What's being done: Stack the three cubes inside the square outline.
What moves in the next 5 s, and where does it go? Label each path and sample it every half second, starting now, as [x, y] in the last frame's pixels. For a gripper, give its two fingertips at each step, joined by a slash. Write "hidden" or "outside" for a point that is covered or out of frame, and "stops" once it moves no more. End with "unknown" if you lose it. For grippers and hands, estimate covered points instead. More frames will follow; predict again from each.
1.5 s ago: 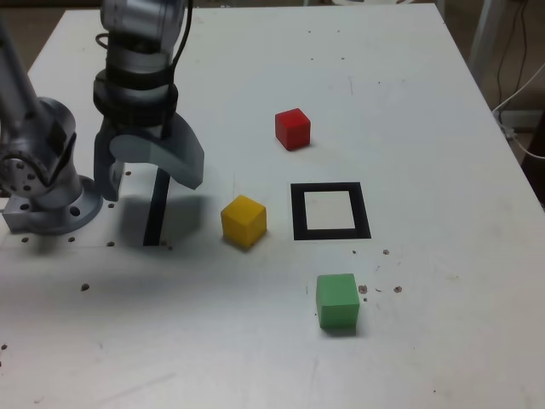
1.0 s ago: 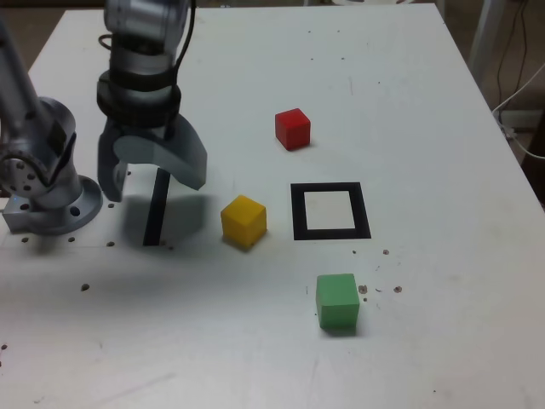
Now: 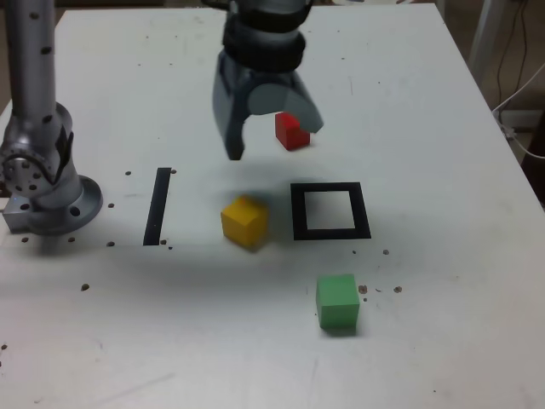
red cube: [293, 130] [293, 130] [293, 130] [293, 130] [292, 131] [297, 134] [316, 148] [321, 168] [327, 185] [333, 193] [333, 193]
gripper: [304, 147]/[235, 146] [308, 131]/[248, 133] [315, 133]/[262, 132] [290, 136]/[270, 136] [287, 140]/[274, 139] [292, 142]/[278, 141] [317, 165]/[301, 163] [319, 190]/[302, 187] [325, 195]/[308, 192] [373, 206]/[308, 194] [365, 180]/[296, 171]

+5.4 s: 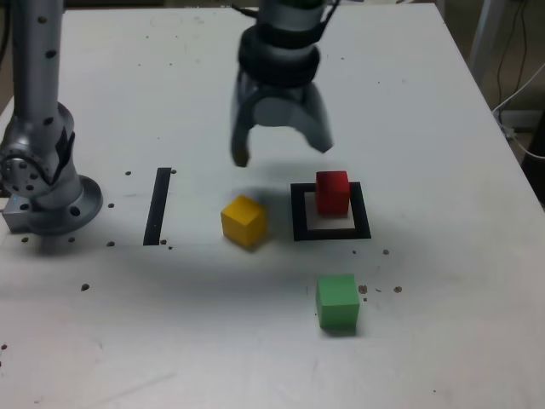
yellow cube: [244, 221] [244, 221] [244, 221] [243, 221] [239, 221] [261, 201] [312, 163] [325, 157] [334, 163] [335, 166] [338, 170]
gripper: [320, 162]/[248, 153] [285, 198]/[213, 174] [277, 225]/[220, 201] [243, 220]/[227, 214] [244, 222]/[228, 216] [270, 200]/[253, 194] [322, 161]/[304, 158] [328, 159]/[311, 156] [338, 164]/[320, 161] [374, 171]/[318, 162] [386, 172]/[312, 159]

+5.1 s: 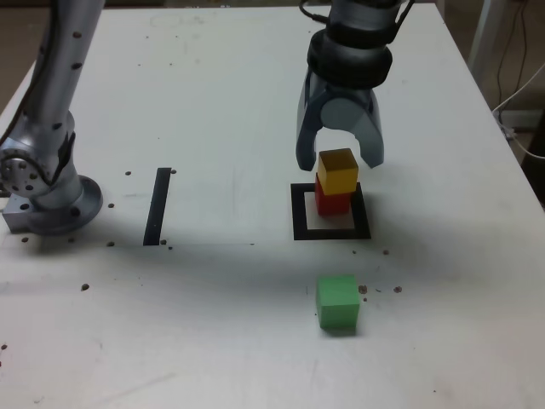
green cube: [337, 301] [337, 301] [337, 301] [337, 301] [337, 301] [339, 302] [336, 303] [334, 267] [335, 205] [336, 144] [339, 140]
gripper: [384, 170]/[311, 158] [394, 148]/[310, 137] [357, 229]/[266, 214] [368, 303]/[277, 284] [372, 325]/[299, 304] [336, 317]/[318, 312] [336, 318]/[317, 313] [320, 271]/[301, 266] [332, 165]/[313, 163] [338, 147]/[320, 145] [341, 154]/[324, 152]

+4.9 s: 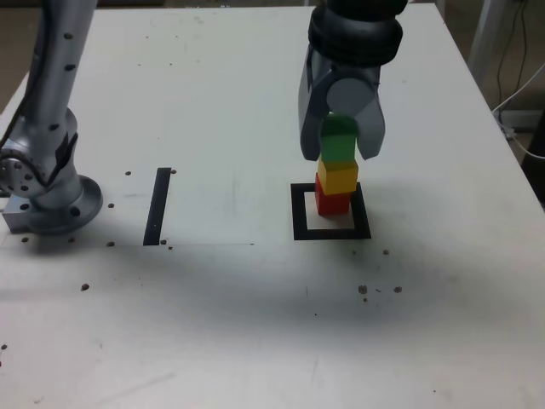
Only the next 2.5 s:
gripper: [340, 152]/[322, 150] [387, 163]/[324, 156] [397, 165]/[320, 156] [343, 122]/[264, 119] [258, 156]/[180, 153] [202, 194]/[127, 186]

